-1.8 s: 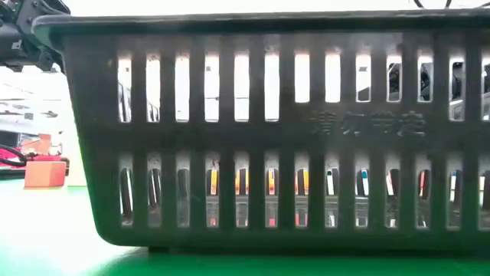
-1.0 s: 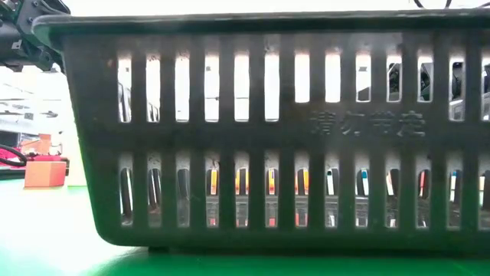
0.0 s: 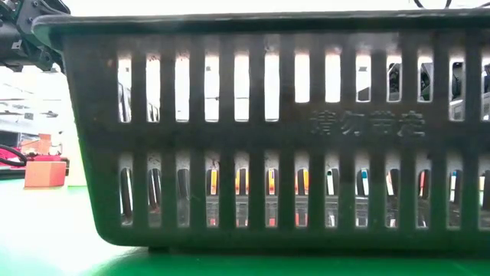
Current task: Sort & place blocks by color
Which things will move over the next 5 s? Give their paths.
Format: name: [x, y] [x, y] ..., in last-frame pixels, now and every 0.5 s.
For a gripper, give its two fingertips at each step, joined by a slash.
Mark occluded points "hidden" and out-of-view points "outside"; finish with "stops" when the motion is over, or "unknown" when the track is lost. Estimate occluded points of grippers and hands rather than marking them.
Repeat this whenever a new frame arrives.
right gripper: [375, 115]/[381, 115] [375, 115]/[381, 115] [375, 115]/[381, 115] [349, 111]/[357, 111] [343, 115]/[354, 115] [347, 125]/[365, 125] [351, 136]/[377, 136] [358, 150]/[383, 150] [365, 163]/[386, 163] [364, 158]/[383, 158] [361, 150]/[378, 150]

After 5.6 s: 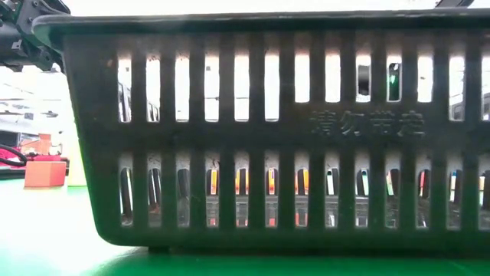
blue block: hidden [300, 90] [277, 100] hidden hidden hidden hidden hidden hidden hidden hidden
left gripper: [103, 77]/[96, 75] [103, 77]/[96, 75] [103, 77]/[96, 75] [103, 77]/[96, 75] [103, 77]/[96, 75] [103, 77]/[96, 75] [105, 71]/[98, 70] [114, 43]/[107, 44] [119, 12]/[111, 18] [118, 11]/[111, 16] [121, 18]/[112, 22]
right gripper: [358, 140]/[372, 140] [304, 100]/[313, 98] [273, 104]/[280, 101] [266, 111]/[279, 111] [265, 115]/[283, 119] [273, 112]/[288, 115] [311, 115]/[322, 117] [312, 115]/[322, 116] [312, 113]/[321, 114] [309, 109]/[318, 110] [306, 107]/[315, 109]

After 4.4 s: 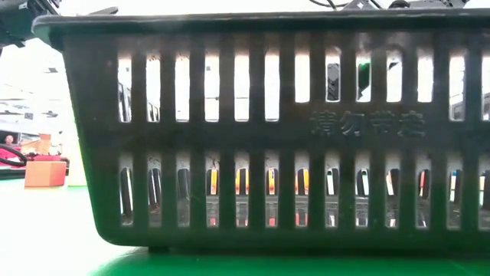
left gripper: [118, 9]/[110, 15] [120, 16]/[112, 21] [122, 23]/[114, 26] [124, 31]/[115, 32] [126, 38]/[115, 40] [102, 85]/[87, 88] [44, 126]/[54, 112] [29, 149]/[48, 139] [32, 163]/[53, 158] [46, 164]/[66, 160] [52, 186]/[51, 180]

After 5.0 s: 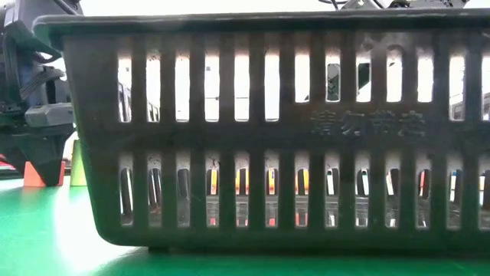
orange-red block: [44, 174] [38, 154] [116, 75] [191, 9] [218, 10] [239, 11] [242, 12] [243, 12] hidden [271, 84] hidden
left gripper: [52, 186]/[51, 180] [39, 165]/[42, 159] [111, 81]/[118, 78] [198, 15]/[201, 15] [223, 16]/[224, 14] [244, 17]/[242, 14] [246, 18]/[244, 15] [247, 20]/[246, 16] [228, 32]/[239, 23] [198, 54]/[201, 49] [192, 77]/[196, 70]
right gripper: [302, 104]/[310, 107] [302, 104]/[310, 107] [291, 100]/[299, 100] [262, 69]/[268, 71] [255, 46]/[264, 48] [248, 26]/[260, 29] [247, 24]/[258, 26] [245, 22]/[256, 23] [250, 32]/[259, 34] [265, 78]/[274, 81] [263, 82]/[276, 85]

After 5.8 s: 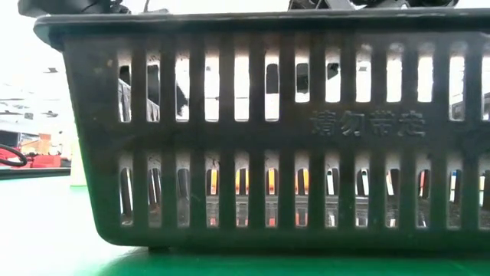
yellow-green block: [81, 163] [81, 163] [81, 163] [81, 163] [82, 164] [84, 168] [86, 172] stops
left gripper: [184, 113]/[188, 103] [109, 134]/[111, 126] [93, 147]/[100, 140] [93, 150]/[99, 143] [93, 152]/[98, 146] outside outside outside outside outside outside

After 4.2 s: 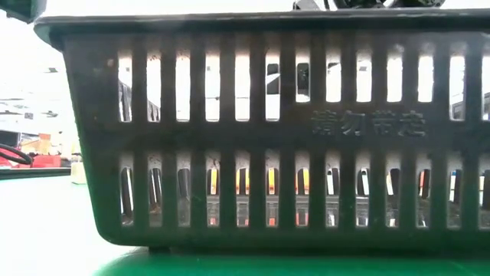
left gripper: outside outside outside [81, 121]/[132, 123] [74, 151]/[122, 150] [67, 181]/[111, 176] [59, 173]/[103, 172] [86, 154]/[122, 151] [135, 124]/[157, 120] [205, 83]/[210, 80] [227, 65]/[231, 63]
right gripper: [262, 89]/[279, 90] [266, 87]/[280, 91] [270, 84]/[280, 92] [272, 84]/[281, 92] [274, 86]/[283, 93] [276, 89]/[285, 94] [276, 87]/[285, 94] [273, 85]/[283, 93] [269, 81]/[278, 92] [263, 73]/[271, 83] [259, 67]/[268, 71]

